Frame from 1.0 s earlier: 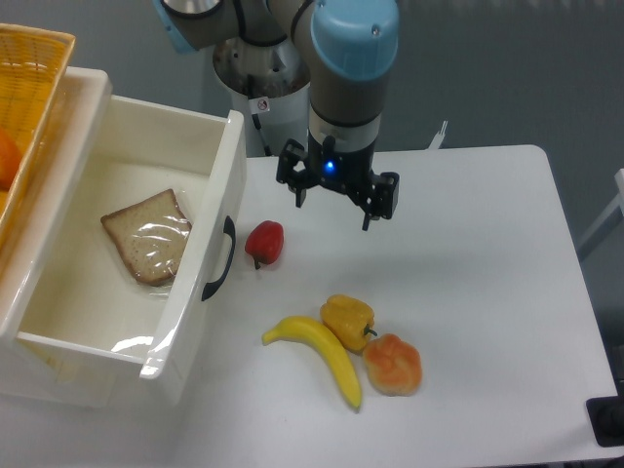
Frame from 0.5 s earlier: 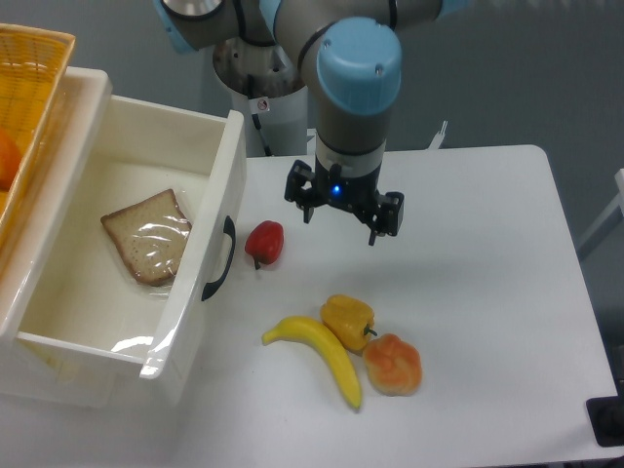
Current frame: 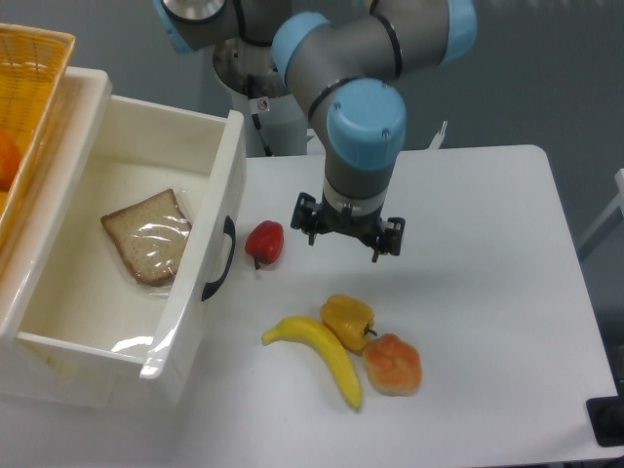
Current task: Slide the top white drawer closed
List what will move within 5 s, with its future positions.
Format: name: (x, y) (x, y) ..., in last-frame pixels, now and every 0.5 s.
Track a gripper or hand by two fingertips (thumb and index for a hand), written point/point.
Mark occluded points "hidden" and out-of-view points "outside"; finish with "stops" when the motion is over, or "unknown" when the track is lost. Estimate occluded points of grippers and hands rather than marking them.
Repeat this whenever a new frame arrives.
white drawer with black handle: (133, 244) (133, 244) (133, 244) (133, 244) (133, 244) (133, 244) (133, 244) (130, 242) (122, 240) (113, 239) (106, 237)
wrapped bread slice: (148, 237) (148, 237) (148, 237) (148, 237) (148, 237) (148, 237) (148, 237) (144, 235) (133, 233) (118, 230) (107, 227)
gripper: (372, 256)/(314, 240) (370, 271)/(315, 257) (369, 279)/(316, 265) (358, 284)/(306, 270) (345, 290)/(293, 274) (328, 295)/(276, 278) (308, 297)/(255, 279) (295, 296)/(242, 276) (286, 292)/(233, 272) (267, 290)/(214, 268) (258, 288)/(205, 266)

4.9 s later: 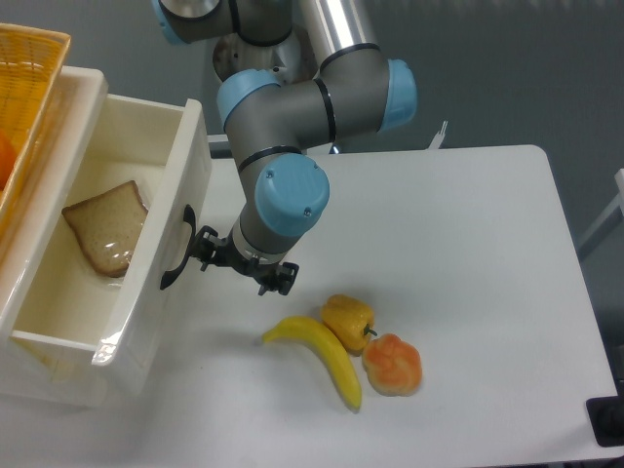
white drawer with black handle: (108, 238) (99, 235) (92, 233) (85, 231) (79, 230) (75, 228) (72, 227) (72, 227) (72, 227) (72, 227) (86, 230)
wrapped bread slice: (109, 228) (98, 225) (86, 222) (74, 221) hidden hidden hidden hidden hidden hidden (89, 221)
human hand: outside outside outside outside outside outside outside outside outside (121, 336)/(124, 293) (144, 288)/(145, 258)
gripper: (259, 289)/(206, 267) (244, 278)/(191, 255) (223, 275)/(170, 250) (204, 270)/(149, 244) (188, 268)/(133, 241) (180, 265)/(125, 238) (176, 264)/(121, 237) (190, 266)/(135, 240) (292, 263)/(237, 239) (393, 240)/(341, 213) (466, 194)/(417, 164)

